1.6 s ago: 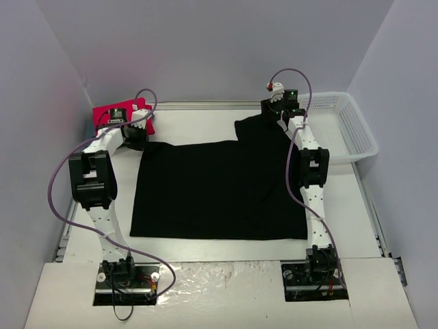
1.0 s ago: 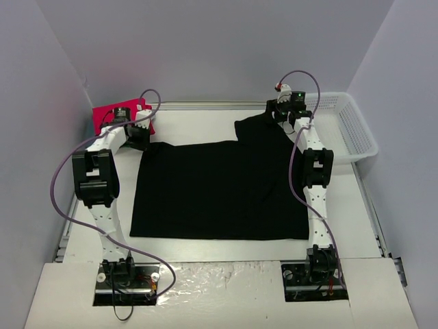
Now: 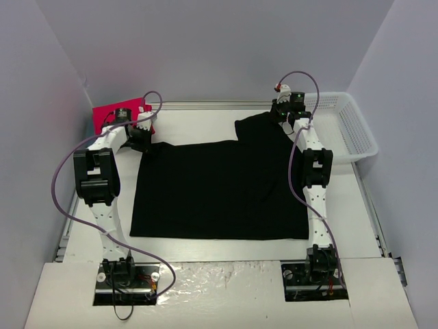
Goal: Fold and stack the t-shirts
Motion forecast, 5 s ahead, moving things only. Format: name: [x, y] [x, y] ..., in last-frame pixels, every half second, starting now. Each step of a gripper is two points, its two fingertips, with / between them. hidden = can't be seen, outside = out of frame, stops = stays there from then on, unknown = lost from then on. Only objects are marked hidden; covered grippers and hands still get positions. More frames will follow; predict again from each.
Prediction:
left gripper: [147, 151]/[149, 148] [145, 148]/[146, 145] [143, 145]/[144, 142] [142, 145]/[144, 142] [143, 146]/[145, 143] [144, 147]/[146, 144] [145, 147]/[147, 144] [146, 146]/[148, 143] [146, 145]/[148, 142] [143, 139]/[145, 135] [141, 142]/[142, 139]
right gripper: [273, 119]/[275, 121] [274, 115]/[276, 117] [274, 111]/[277, 114] [277, 110]/[279, 113] [281, 112]/[283, 115] [284, 114]/[286, 117] [282, 120]/[285, 123] [282, 120]/[285, 123] [282, 120]/[285, 123] [282, 122]/[285, 124] [284, 127]/[287, 129]

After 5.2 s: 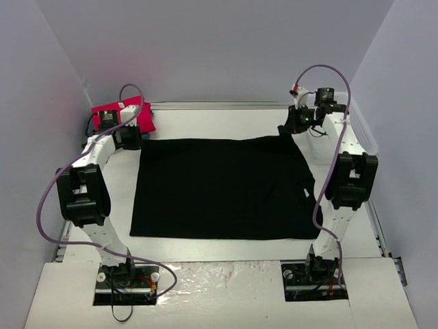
black t-shirt: [226, 189] [226, 196] [227, 200] [227, 202] [227, 203] [227, 204] stops
left gripper: [140, 145]/[141, 142] [136, 157]/[138, 153] [135, 165]/[136, 162] [135, 170]/[137, 167] [136, 177]/[138, 173] [135, 184]/[136, 181] [135, 189]/[138, 184] [133, 193]/[141, 179] [124, 182]/[131, 172] [118, 179]/[124, 170] [117, 179]/[124, 169]
right gripper: [285, 129]/[288, 132] [296, 142]/[298, 145] [302, 153]/[304, 156] [305, 164]/[308, 166] [307, 172]/[309, 174] [306, 182]/[308, 184] [304, 193]/[307, 194] [299, 200]/[304, 201] [292, 187]/[301, 184] [282, 181]/[288, 180] [279, 182]/[285, 181]

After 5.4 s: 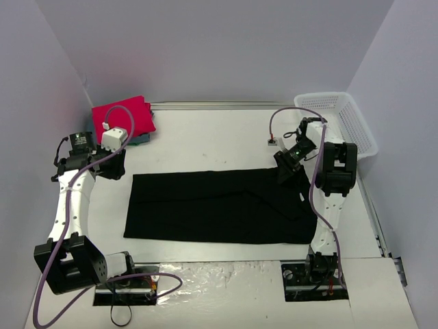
left gripper: [118, 180]/[125, 170] [118, 180]/[125, 171] [119, 181]/[126, 172] [120, 182]/[126, 173] [119, 182]/[126, 173] [119, 183]/[126, 173] [120, 184]/[127, 174] [121, 185]/[128, 175] [122, 185]/[129, 176] stops
right gripper: [279, 183]/[284, 182] [277, 180]/[283, 179] [275, 179]/[281, 178] [273, 180]/[280, 178] [274, 180]/[281, 179] [265, 194]/[272, 192] [260, 211]/[266, 211] [267, 215]/[272, 214] [277, 207]/[281, 206] [285, 200]/[290, 199] [286, 209]/[290, 208]

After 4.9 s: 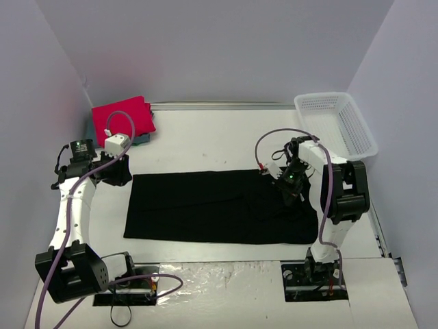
right gripper: [285, 205]/[290, 204] [287, 219]/[291, 219] [279, 219]/[283, 218] [263, 216]/[267, 215] [262, 217]/[266, 217] [260, 219]/[264, 218] [259, 217]/[262, 217] [257, 210]/[261, 209] [252, 217]/[256, 216] [248, 223]/[253, 222] [264, 177]/[274, 182]

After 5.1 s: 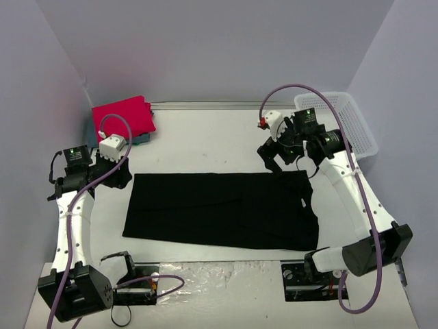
black t-shirt: [223, 210] [223, 210] [223, 210] [223, 210] [223, 210] [223, 210] [223, 204] [216, 193] [203, 184] stops
left gripper: [123, 188]/[131, 176] [129, 192]/[132, 163] [130, 192]/[133, 163] [131, 192]/[133, 163] [129, 193]/[133, 164] [128, 193]/[131, 163] [127, 192]/[130, 163] [123, 190]/[126, 161] [117, 189]/[121, 160] [113, 190]/[116, 160] [114, 189]/[117, 160]
right gripper: [268, 167]/[279, 172] [284, 181]/[297, 188] [297, 182]/[304, 188] [300, 181]/[307, 185] [301, 193]/[306, 195] [301, 205]/[305, 206] [295, 195]/[299, 195] [277, 165]/[281, 165] [252, 133]/[256, 134] [248, 125]/[254, 128] [252, 129]/[261, 135]

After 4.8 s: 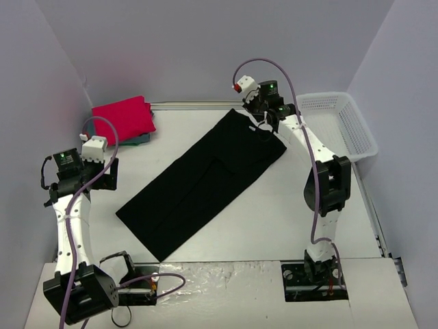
black t-shirt: [202, 183] [201, 182] [201, 182] [199, 179] [208, 166] [219, 161] [222, 160] stops
left gripper: [114, 189]/[116, 160] [115, 189]/[118, 160] [116, 189]/[118, 160] [116, 190]/[118, 160] [117, 190]/[119, 160] [119, 191]/[121, 162] [121, 190]/[122, 161] [123, 191]/[123, 161] stops
right gripper: [252, 117]/[262, 124] [252, 154]/[260, 155] [251, 163]/[257, 162] [248, 159]/[252, 158] [246, 140]/[251, 139] [243, 136]/[248, 135] [246, 136]/[251, 135] [248, 144]/[256, 145] [240, 176]/[248, 178] [235, 194]/[241, 194] [236, 192]/[242, 192]

